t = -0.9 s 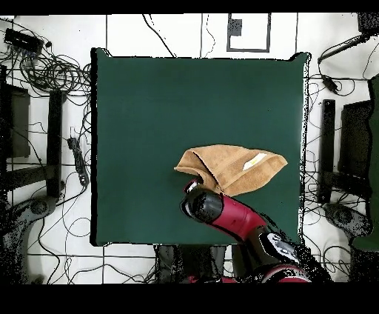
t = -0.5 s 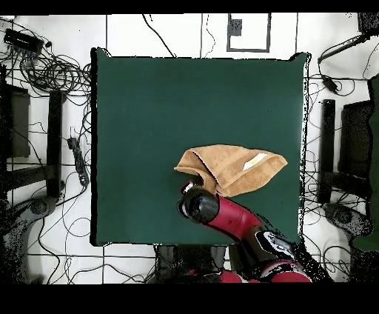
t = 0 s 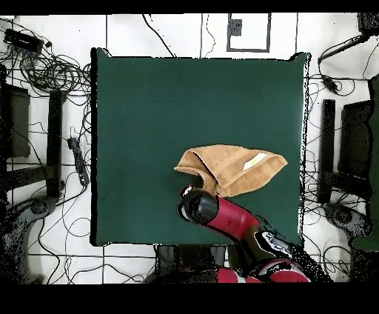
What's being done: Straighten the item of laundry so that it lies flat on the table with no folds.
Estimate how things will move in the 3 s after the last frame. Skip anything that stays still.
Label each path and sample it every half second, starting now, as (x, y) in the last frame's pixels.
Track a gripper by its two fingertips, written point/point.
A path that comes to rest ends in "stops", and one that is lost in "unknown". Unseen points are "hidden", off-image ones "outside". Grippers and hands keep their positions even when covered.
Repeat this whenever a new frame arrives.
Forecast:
tan towel: (228, 169) (228, 169) (228, 169) (229, 168) (229, 169) (224, 169) (212, 171)
gripper: (189, 192)/(196, 201) (191, 197)/(198, 206) (197, 188)/(205, 197) (204, 185)/(212, 192) (209, 189)/(209, 189) (203, 187)/(203, 187) (189, 187)/(189, 187)

